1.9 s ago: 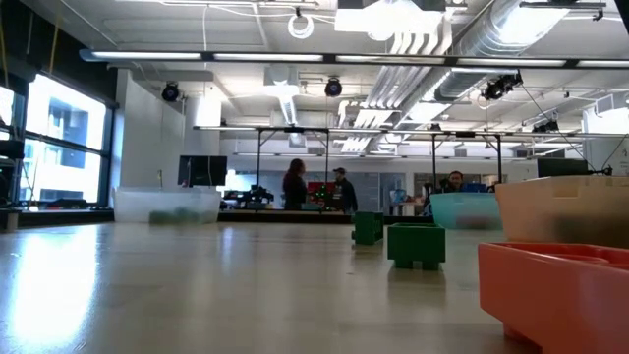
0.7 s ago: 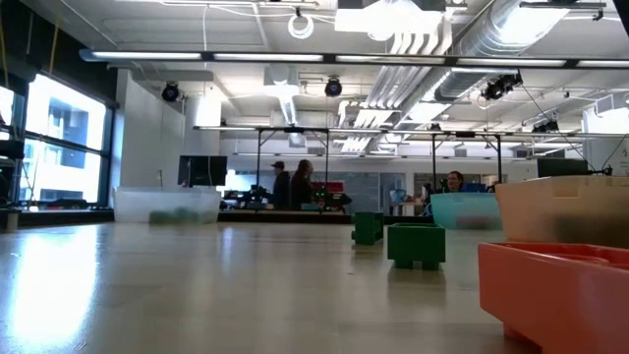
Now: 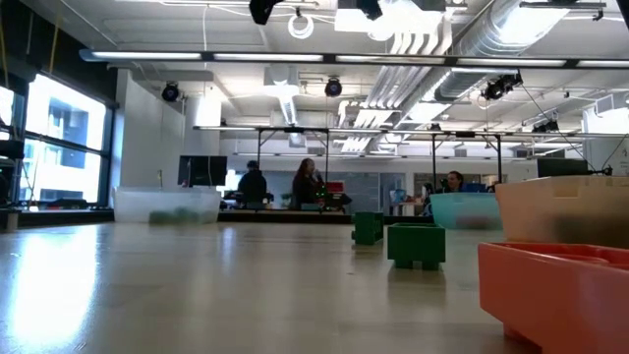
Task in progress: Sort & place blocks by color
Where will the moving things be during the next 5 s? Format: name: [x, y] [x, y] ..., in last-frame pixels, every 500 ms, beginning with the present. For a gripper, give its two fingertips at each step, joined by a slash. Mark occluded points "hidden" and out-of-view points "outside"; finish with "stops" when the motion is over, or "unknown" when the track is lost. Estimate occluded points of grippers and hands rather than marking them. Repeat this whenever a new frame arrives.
blue toy block: [369, 5] [428, 61] [500, 105] [572, 148] hidden hidden hidden hidden hidden hidden hidden
robot's left gripper: outside [291, 7]/outside [286, 15]/outside [286, 16]/outside [285, 16]/outside [265, 46]/[270, 26] [228, 64]/[241, 50] [215, 77]/[231, 62] [217, 75]/[233, 60] [220, 70]/[238, 54] [220, 70]/[238, 55]
robot's right gripper: outside/[358, 3] [409, 60]/[413, 65] [496, 108]/[498, 110] [541, 151]/[548, 151] [548, 193]/[560, 191] [539, 184]/[557, 183] [433, 114]/[442, 126] [398, 82]/[383, 93] [391, 132]/[361, 132] [387, 202]/[354, 195] [394, 235]/[359, 227]

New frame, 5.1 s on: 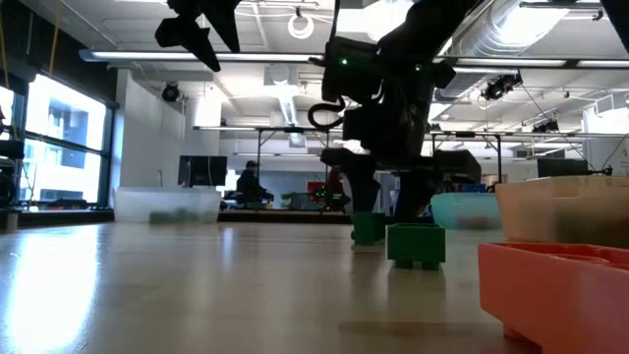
green toy block: [369, 228] [349, 206] [311, 125] [304, 62] [307, 24] [310, 1] hidden hidden hidden hidden [212, 137]
robot's left gripper: [220, 70]/[238, 55] [221, 72]/[237, 59] [231, 77]/[242, 66] [256, 65]/[260, 53] [271, 49]/[270, 36] [287, 11]/outside outside outside outside [249, 72]/[249, 70] [217, 126]/[220, 126]
robot's right gripper: [394, 240]/[363, 233] [371, 219]/[362, 218] [328, 141]/[324, 143] [317, 78]/[315, 81] [304, 12]/[303, 15] [307, 4]/[308, 7] outside/[299, 2] outside [298, 4]/[302, 12] [299, 5]/[306, 18] outside/[304, 11]

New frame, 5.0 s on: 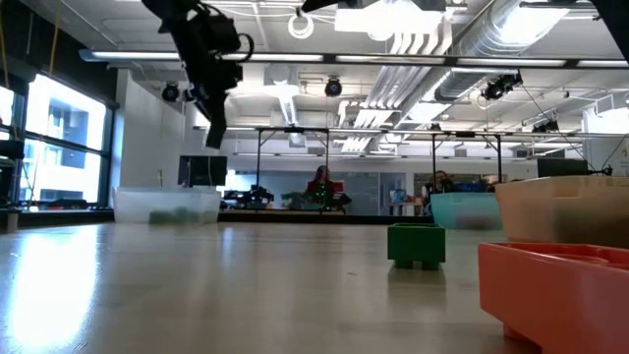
green toy block: [212, 137] [198, 167] [185, 191] [185, 199] [185, 207] [186, 214] stops
robot's left gripper: [217, 126]/[220, 126] [195, 168]/[197, 169] [184, 181]/[186, 183] [176, 183]/[180, 186] [168, 181]/[174, 185] [195, 148]/[202, 148] [205, 107]/[213, 100] [210, 93]/[215, 84] [210, 89]/[216, 79] stops
robot's right gripper: outside/[304, 11] outside/[308, 13] [332, 9]/[340, 29] outside/[342, 20] outside/[368, 18] outside outside outside outside outside outside

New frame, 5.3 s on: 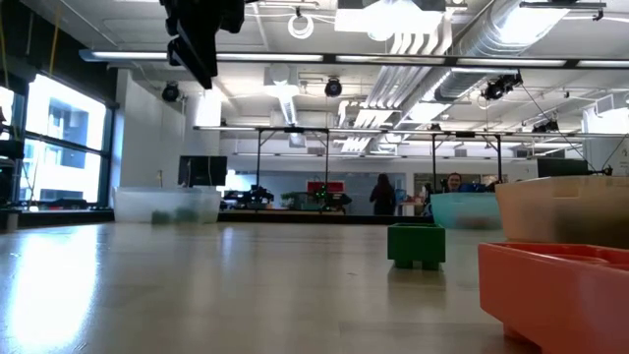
red toy block: hidden hidden hidden hidden hidden [486, 92] [478, 108] [462, 125] [462, 160] [464, 181] [468, 199]
robot's left gripper: [211, 87]/[216, 77] [210, 87]/[216, 77] [210, 87]/[216, 77] [210, 87]/[216, 77] [211, 87]/[215, 77] [217, 86]/[218, 77] [221, 85]/[221, 76] [219, 87]/[221, 79] [205, 93]/[212, 83] [201, 85]/[208, 73] [167, 120]/[174, 107]
robot's right gripper: outside outside outside outside [614, 137]/outside [488, 99]/[502, 100] [477, 118]/[488, 115] [461, 132]/[470, 130] [465, 168]/[473, 166] [469, 191]/[476, 189] [471, 200]/[478, 199]

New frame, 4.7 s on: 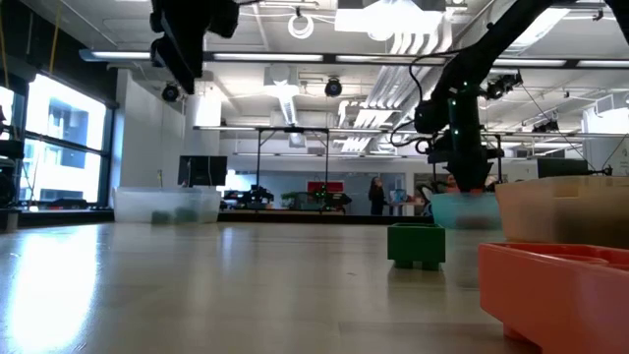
red toy block: [466, 187] [470, 207] [471, 213] stops
blue toy block: hidden hidden hidden hidden hidden hidden hidden hidden hidden [153, 149] [244, 134]
robot's left gripper: [197, 90]/[205, 76] [145, 127]/[150, 113] [50, 107]/[53, 83] outside outside outside outside outside outside [152, 163]/[155, 156] [236, 145]/[240, 139]
robot's right gripper: [469, 198]/[475, 197] [469, 201]/[480, 199] [466, 201]/[478, 199] [459, 186]/[471, 186] [450, 173]/[462, 173] [448, 172]/[460, 173] [447, 172]/[459, 173] [446, 172]/[458, 173] [433, 149]/[445, 154] [422, 138]/[432, 145] [414, 135]/[424, 143]

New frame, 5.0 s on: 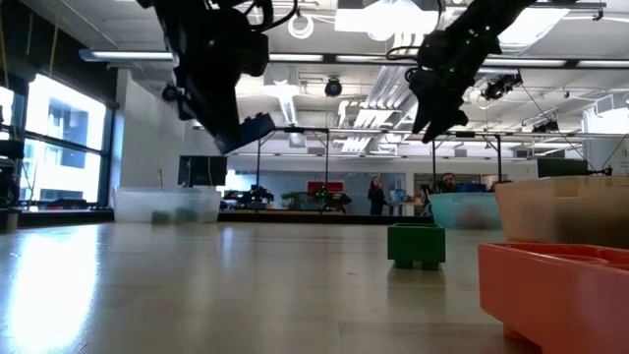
blue toy block: [244, 134] [271, 121] [283, 102] [294, 83] [306, 64] [315, 45] [321, 32] [323, 30] [345, 52] [382, 87] [444, 109]
robot's left gripper: [236, 145]/[240, 139] [265, 133]/[267, 127] [267, 130]/[267, 124] [287, 102]/[286, 94] [306, 77]/[304, 68] [318, 56]/[316, 46] [325, 42]/[323, 32] [325, 43]/[323, 30] [324, 53]/[321, 33] [308, 91]/[311, 73] [306, 94]/[309, 77]
robot's right gripper: [414, 135]/[424, 143] [400, 128]/[409, 138] [365, 94]/[376, 116] [332, 52]/[338, 79] [311, 23]/[317, 48] [310, 18]/[315, 46] [310, 17]/[315, 43] [310, 21]/[312, 34] [315, 34]/[318, 47] [352, 80]/[358, 91] [412, 109]/[419, 117]

